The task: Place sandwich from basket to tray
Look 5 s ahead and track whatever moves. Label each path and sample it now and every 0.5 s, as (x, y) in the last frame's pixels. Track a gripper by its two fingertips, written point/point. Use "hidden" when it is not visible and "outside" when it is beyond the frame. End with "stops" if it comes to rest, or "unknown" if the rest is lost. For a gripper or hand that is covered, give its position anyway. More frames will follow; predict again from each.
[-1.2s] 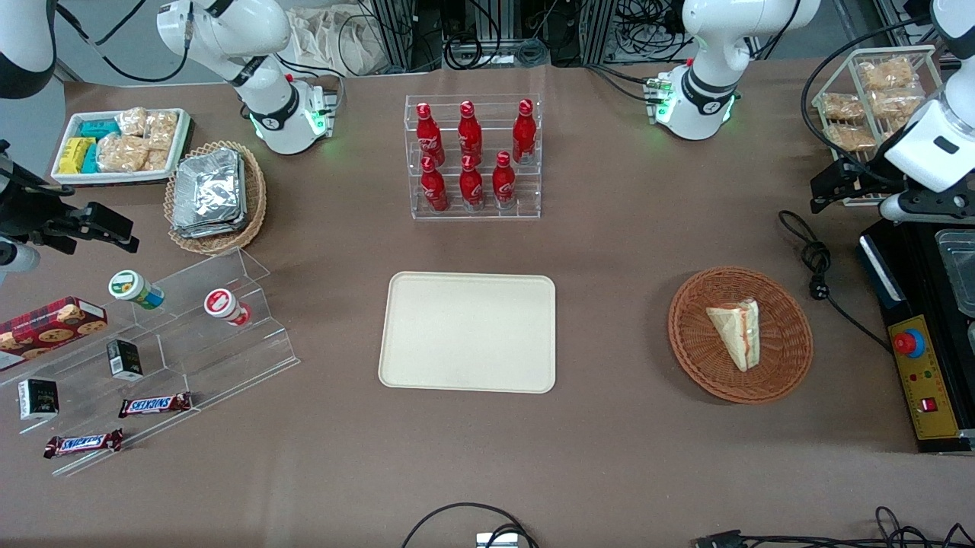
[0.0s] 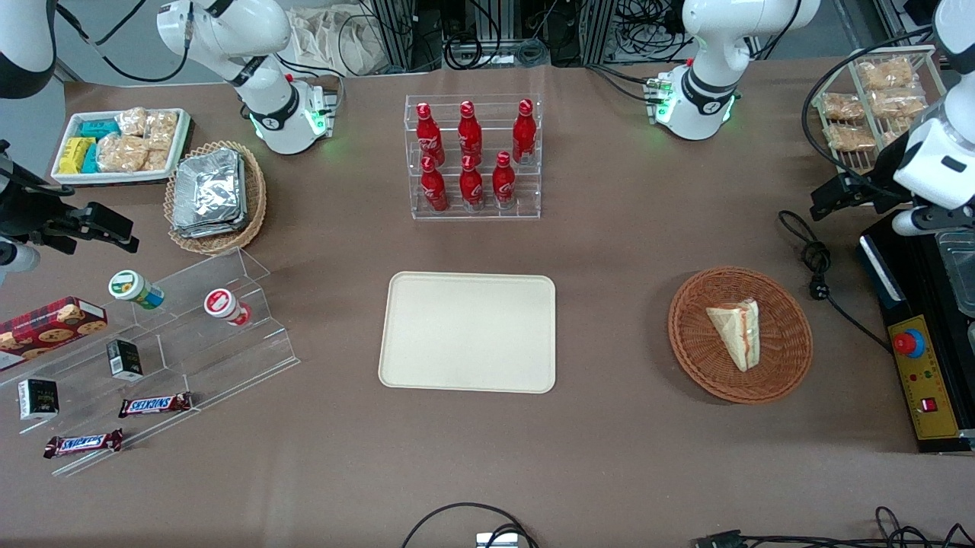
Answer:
wrapped triangular sandwich: (737, 332) (737, 332) (737, 332) (737, 332) (738, 332) (741, 333) (755, 324) (789, 287) (757, 272) (680, 268) (606, 279)
gripper: (816, 216)/(874, 208) (787, 250)/(836, 234) (751, 282)/(794, 266) (733, 305)/(773, 292) (726, 315)/(764, 304) (736, 319)/(752, 315) (754, 309)/(763, 307) (799, 264)/(809, 262) (766, 245)/(777, 245) (684, 229)/(695, 230) (607, 247)/(617, 247)

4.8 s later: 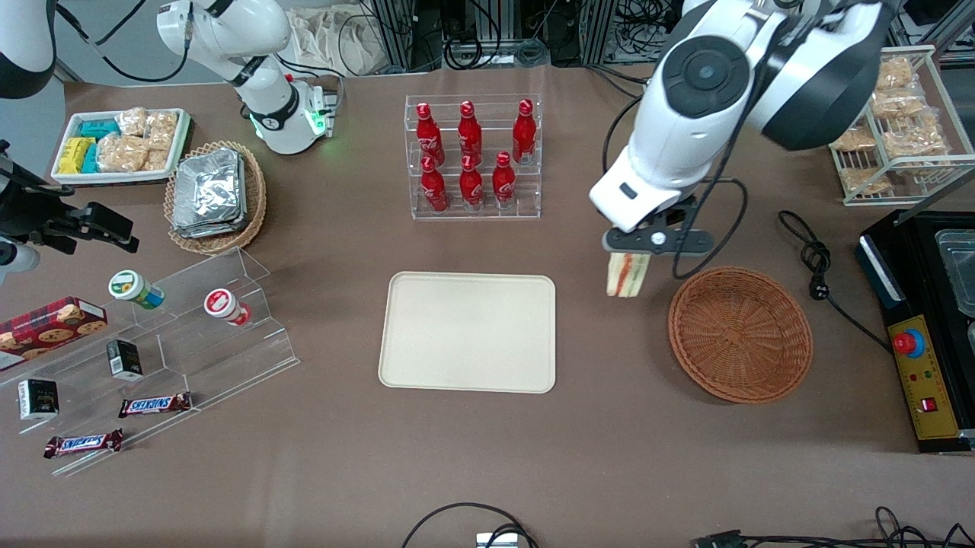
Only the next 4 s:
wrapped triangular sandwich: (628, 263) (573, 303) (542, 335) (533, 341) stops
gripper: (629, 230)/(639, 230) (574, 272)/(583, 272) (545, 313)/(553, 312) (531, 325)/(538, 325) (521, 327)/(546, 327) (526, 330)/(571, 325) (623, 318)/(675, 314) (722, 292)/(779, 294) (784, 232)/(844, 234)

